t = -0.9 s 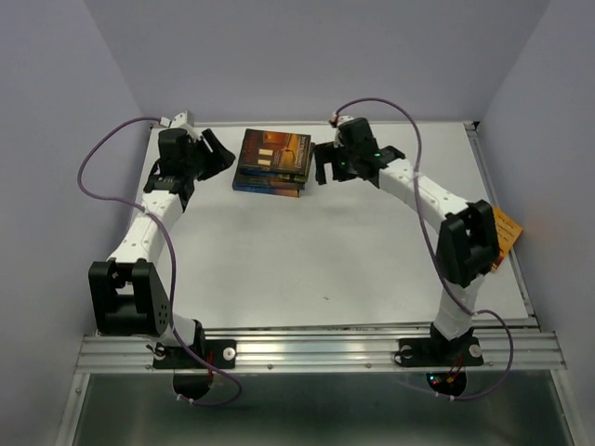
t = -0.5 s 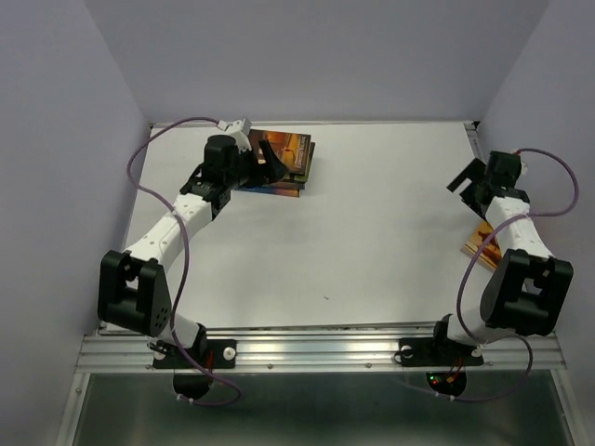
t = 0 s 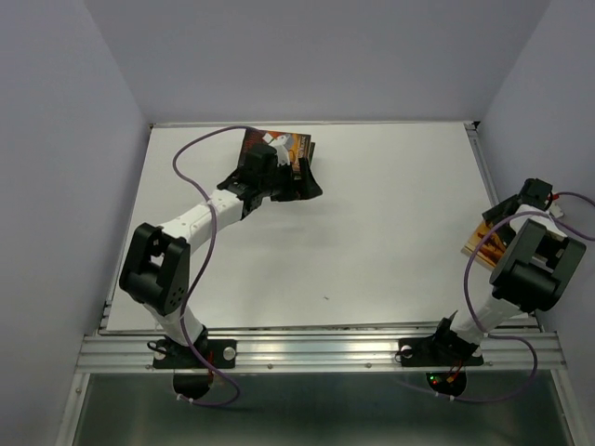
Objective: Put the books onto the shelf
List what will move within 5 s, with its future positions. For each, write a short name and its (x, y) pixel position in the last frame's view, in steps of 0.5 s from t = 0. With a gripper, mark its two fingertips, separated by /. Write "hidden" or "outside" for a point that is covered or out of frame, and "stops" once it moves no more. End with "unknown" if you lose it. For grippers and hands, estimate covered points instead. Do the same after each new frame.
orange paperback book: (492, 239) (488, 236) (438, 226) (399, 218) (397, 221) (388, 232) (383, 229) (379, 226) (377, 227) (373, 207) (365, 201)
robot's left gripper: (296, 192)/(320, 191) (296, 188)/(321, 186) (290, 196)/(315, 194) (316, 208)/(339, 209) (360, 237)/(379, 242) (365, 233)/(383, 236) (362, 230)/(380, 231) (361, 229)/(380, 229) (357, 229)/(375, 229) (346, 215)/(359, 215) (353, 205)/(358, 206)
robot's right gripper: (493, 226)/(511, 252) (482, 222)/(499, 248) (379, 208)/(400, 226) (390, 171)/(415, 184) (393, 193)/(417, 204) (382, 222)/(403, 238) (383, 214)/(399, 226) (379, 221)/(386, 226) (381, 226)/(385, 228) (378, 207)/(380, 209) (372, 202)/(373, 203)

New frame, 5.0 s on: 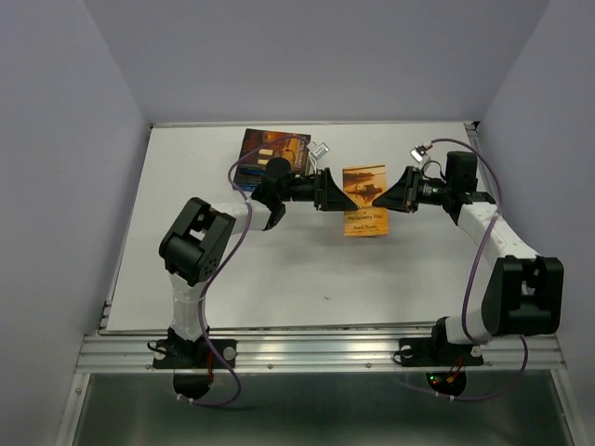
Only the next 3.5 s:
orange paperback book: (365, 201) (341, 177) (312, 150) (298, 149) (285, 148) (280, 151) stops
robot's left gripper: (353, 205)/(358, 206) (353, 201)/(354, 200) (304, 153)/(307, 151) (271, 142)/(273, 138) (270, 150)/(272, 145) (273, 166)/(282, 143) (259, 175)/(273, 149) (191, 185)/(216, 162)
robot's right gripper: (372, 202)/(373, 203) (369, 197)/(376, 205) (399, 171)/(426, 183) (402, 182)/(430, 193) (401, 184)/(430, 195) (401, 184)/(428, 195) (402, 185)/(431, 197) (431, 184)/(461, 201)

